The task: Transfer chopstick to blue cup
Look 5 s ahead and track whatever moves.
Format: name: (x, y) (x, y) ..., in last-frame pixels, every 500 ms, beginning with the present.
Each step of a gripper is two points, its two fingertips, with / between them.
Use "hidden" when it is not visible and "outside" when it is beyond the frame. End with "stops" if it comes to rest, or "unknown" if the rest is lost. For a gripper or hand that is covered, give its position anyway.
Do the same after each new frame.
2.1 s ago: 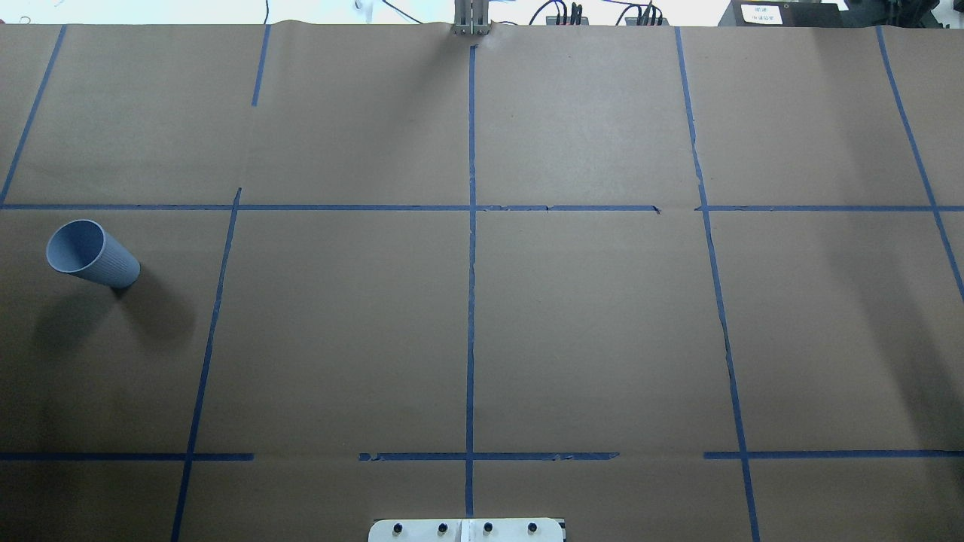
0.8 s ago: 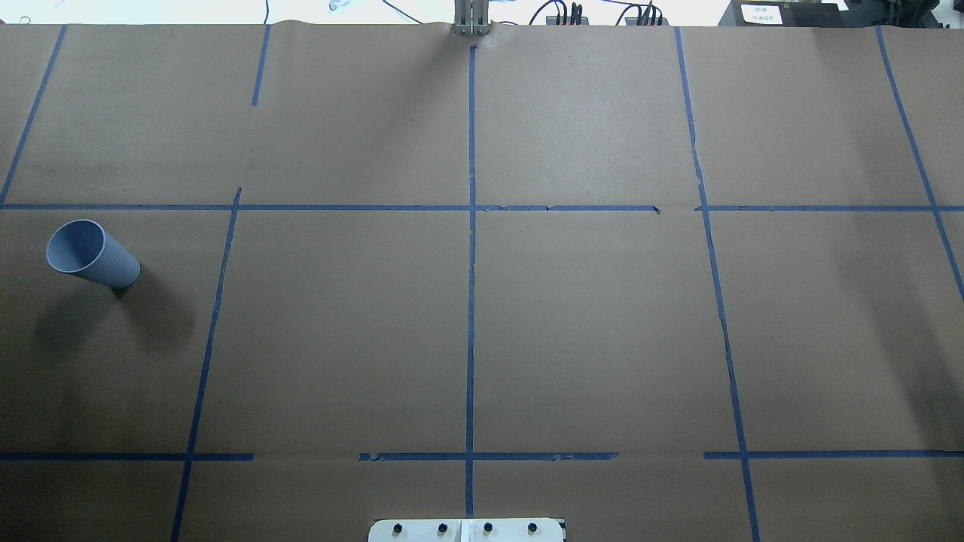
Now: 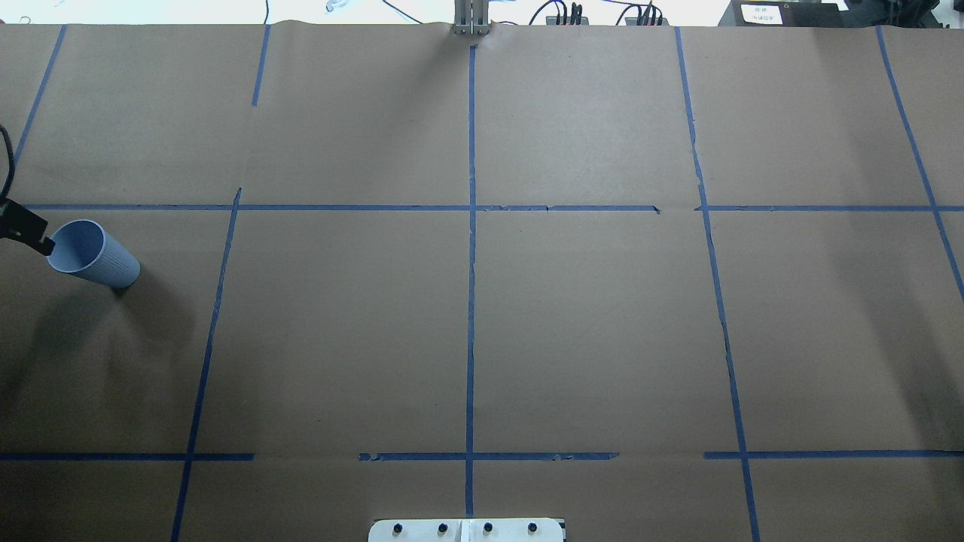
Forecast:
blue cup: (93, 254) (94, 254) (103, 250) (259, 215) (439, 249) (472, 270) (474, 282) stops
robot's left gripper: outside/(48, 251) (27, 250)/(79, 250) (70, 249)/(78, 249) (240, 213)/(243, 212) (411, 255)/(414, 254) (447, 278)/(450, 277) (447, 285)/(452, 284) (413, 265)/(469, 257) (399, 261)/(460, 252) stops

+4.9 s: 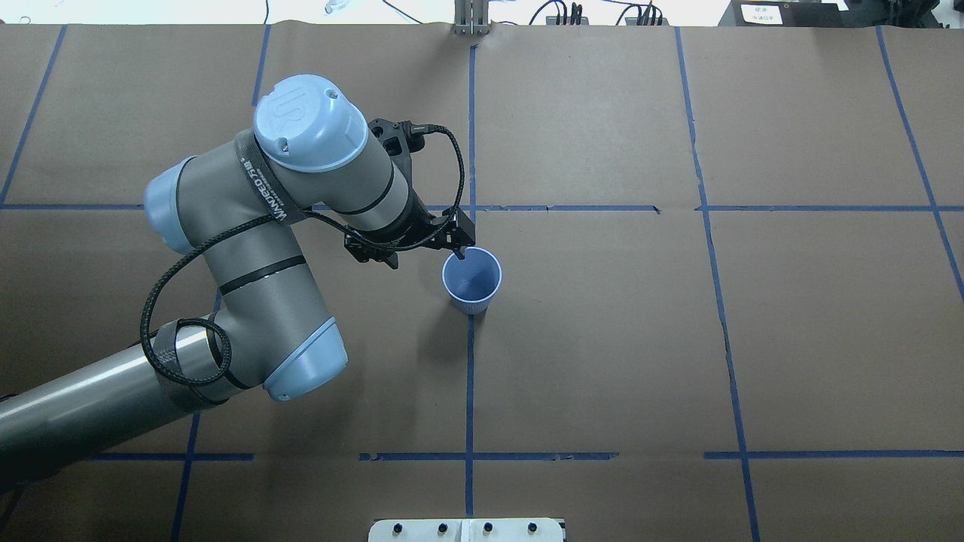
pink chopstick: hidden hidden hidden hidden hidden hidden (949, 152) (748, 146) (576, 178) (495, 212) (493, 227)
robot's left gripper: (399, 262)/(459, 253) (398, 263)/(458, 254) (398, 265)/(458, 256) (399, 267)/(459, 258) (398, 268)/(458, 260) (399, 268)/(459, 260) (395, 269)/(455, 261) (381, 250)/(440, 240) (335, 194)/(394, 178) (326, 189)/(385, 172) (324, 192)/(383, 175)
robot's right gripper: outside outside outside outside outside outside outside (788, 60)/(793, 62) (554, 131)/(559, 133) (519, 156)/(525, 158) (507, 189)/(513, 190)

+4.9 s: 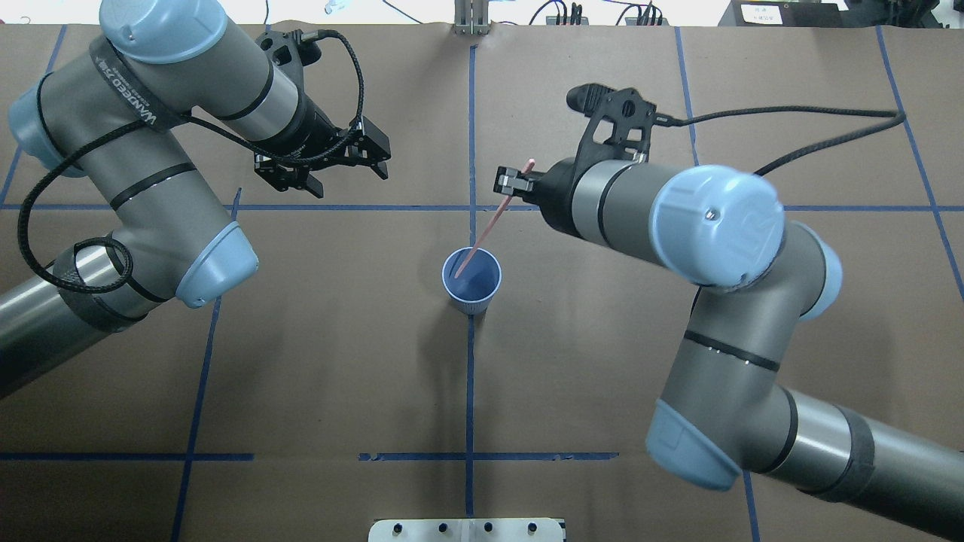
pink chopstick: (494, 220) (489, 249) (494, 254) stops
robot's left gripper: (325, 191)/(383, 174) (324, 193)/(382, 175) (308, 201)/(365, 187) (178, 186)/(234, 191) outside/(8, 132) outside outside outside outside outside outside
robot's right gripper: (510, 180)/(515, 181) (499, 206)/(519, 209) (544, 193)/(606, 204) (758, 157)/(817, 153) outside outside outside outside outside outside outside

